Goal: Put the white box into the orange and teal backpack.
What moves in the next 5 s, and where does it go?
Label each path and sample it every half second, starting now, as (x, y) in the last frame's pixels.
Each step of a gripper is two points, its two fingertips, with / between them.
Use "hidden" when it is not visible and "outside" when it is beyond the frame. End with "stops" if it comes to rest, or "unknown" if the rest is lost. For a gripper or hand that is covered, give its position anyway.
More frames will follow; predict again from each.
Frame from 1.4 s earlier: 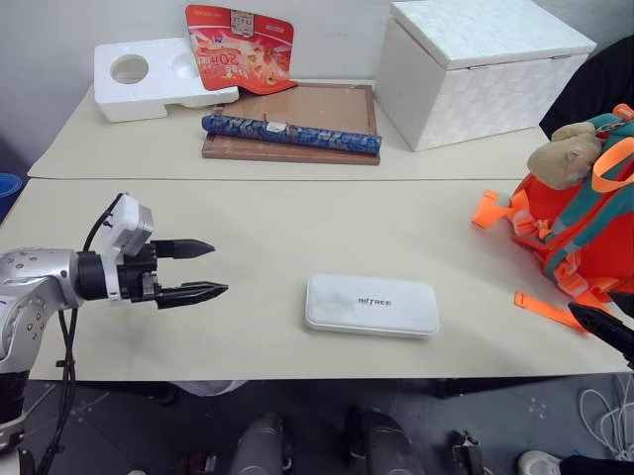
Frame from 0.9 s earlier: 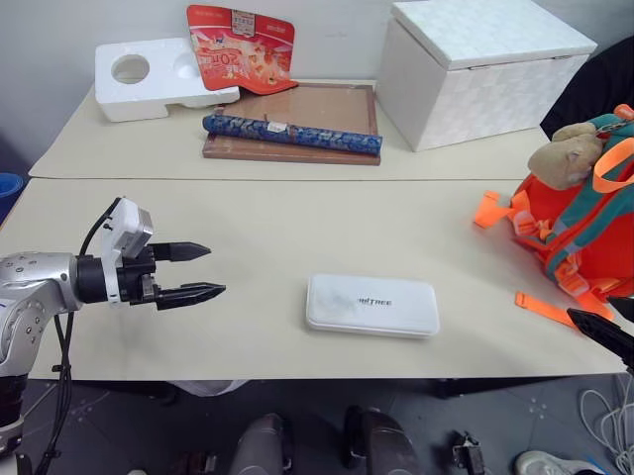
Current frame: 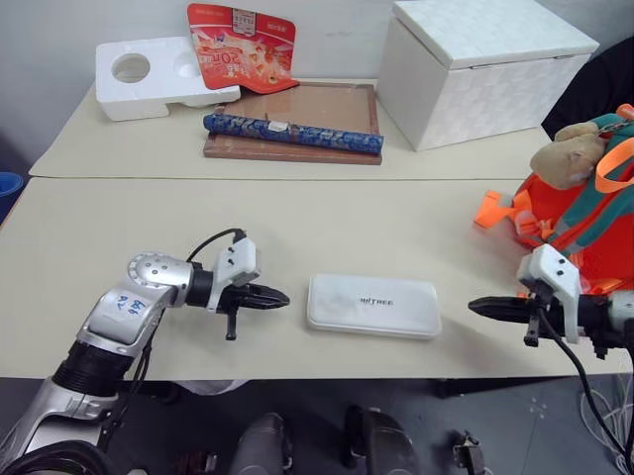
white flat box: (372, 305) (375, 303) (377, 300) (379, 298) (378, 292) (370, 267) (329, 216) (303, 179) (278, 141) (309, 123) (344, 132)
orange and teal backpack: (602, 206) (602, 206) (602, 206) (602, 206) (602, 206) (602, 206) (592, 204) (575, 200) (558, 197) (495, 206) (469, 214)
tan plush zipper charm: (565, 157) (565, 157) (565, 157) (565, 157) (565, 157) (565, 157) (548, 157) (521, 156) (493, 156) (429, 190) (406, 216)
left gripper: (289, 302)/(287, 298) (299, 303)/(295, 302) (305, 301)/(298, 303) (320, 300)/(309, 304) (348, 290)/(340, 295) (343, 265)/(338, 271) (302, 219)/(299, 225) (278, 186)/(275, 193) (254, 154)/(250, 161) (273, 139)/(269, 144) (299, 152)/(295, 151)
right gripper: (469, 306)/(472, 303) (456, 304)/(458, 302) (448, 299)/(450, 299) (442, 295)/(444, 297) (437, 299)/(439, 301) (441, 301)/(443, 299) (466, 282)/(475, 273) (466, 239)/(478, 234) (466, 197)/(482, 195) (449, 230)/(465, 221) (446, 249)/(460, 237)

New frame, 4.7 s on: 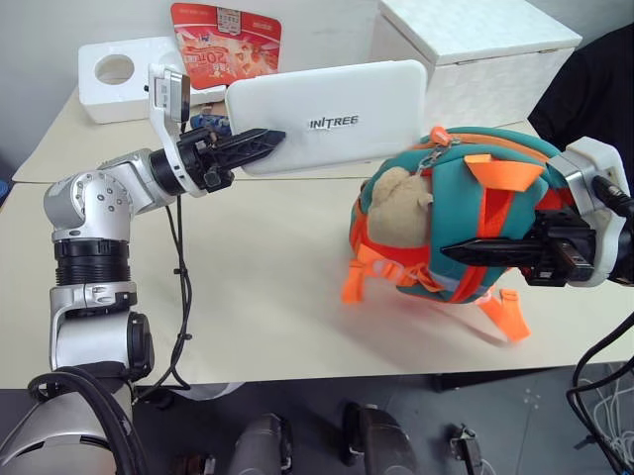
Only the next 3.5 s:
white flat box: (327, 118) (355, 142) (355, 165) (451, 202) hidden hidden hidden hidden
orange and teal backpack: (466, 212) (471, 216) (471, 208) (462, 209) (455, 208) (459, 213) (457, 217) (450, 213)
tan plush zipper charm: (399, 208) (410, 222) (406, 206) (387, 211) (385, 206) (383, 212) (376, 208) (325, 213)
left gripper: (285, 135)/(280, 140) (308, 163)/(304, 158) (308, 175)/(309, 165) (392, 205)/(393, 188) (359, 207)/(356, 164) (387, 248)/(385, 200) (387, 238)/(383, 206) (327, 233)/(328, 210)
right gripper: (441, 250)/(456, 237) (450, 248)/(464, 237) (446, 244)/(460, 234) (427, 249)/(442, 237) (423, 247)/(438, 236) (411, 253)/(427, 243) (407, 261)/(423, 251) (421, 252)/(435, 242)

